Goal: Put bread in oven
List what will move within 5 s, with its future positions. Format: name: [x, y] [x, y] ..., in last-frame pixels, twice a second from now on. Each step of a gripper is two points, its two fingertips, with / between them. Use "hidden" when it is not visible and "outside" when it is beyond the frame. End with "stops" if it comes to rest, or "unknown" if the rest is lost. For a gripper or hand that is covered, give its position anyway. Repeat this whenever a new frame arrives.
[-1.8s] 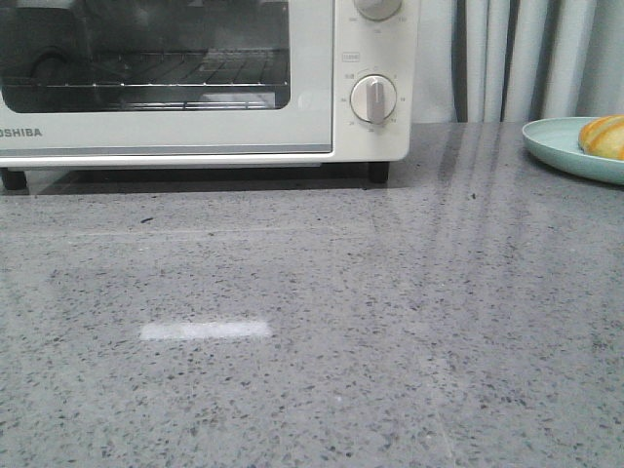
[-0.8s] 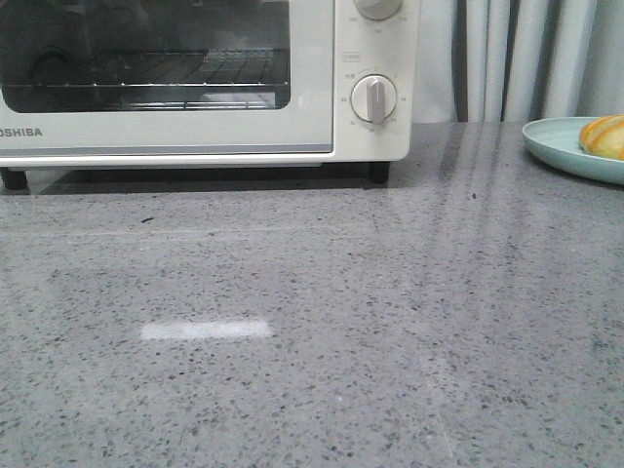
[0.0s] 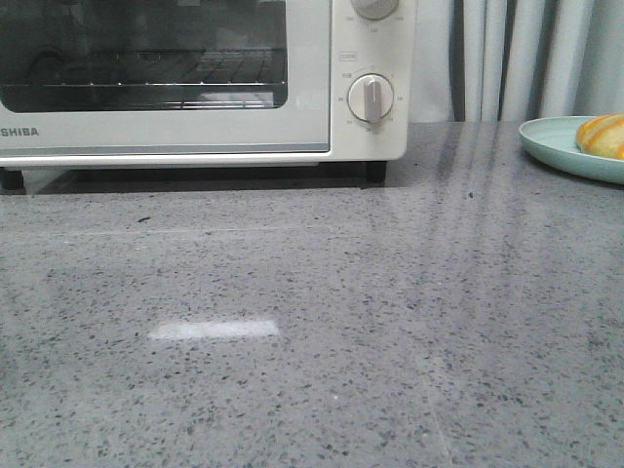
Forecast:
toaster oven door with glass window: [162, 76] [162, 76] [162, 76] [163, 100] [164, 208] stops
golden croissant: [609, 137] [609, 137] [609, 137] [609, 137] [609, 137] [609, 137] [609, 137] [609, 135] hidden hidden [117, 20]

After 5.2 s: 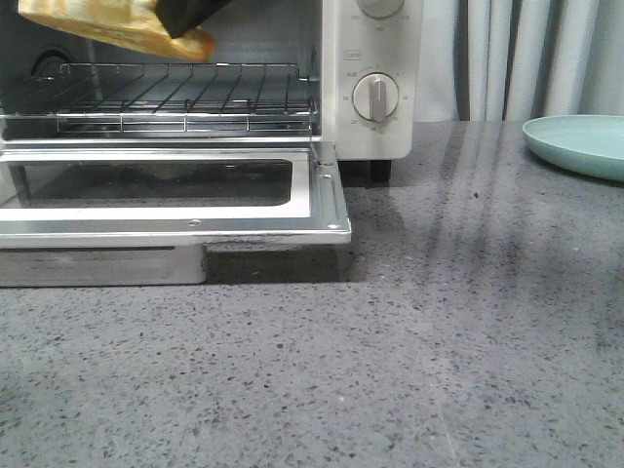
golden croissant: [117, 20] [112, 64] [112, 72] stops
right gripper: [174, 36]/[195, 21] [143, 83]/[224, 59] [138, 47]/[225, 30] outside outside outside outside outside outside outside outside

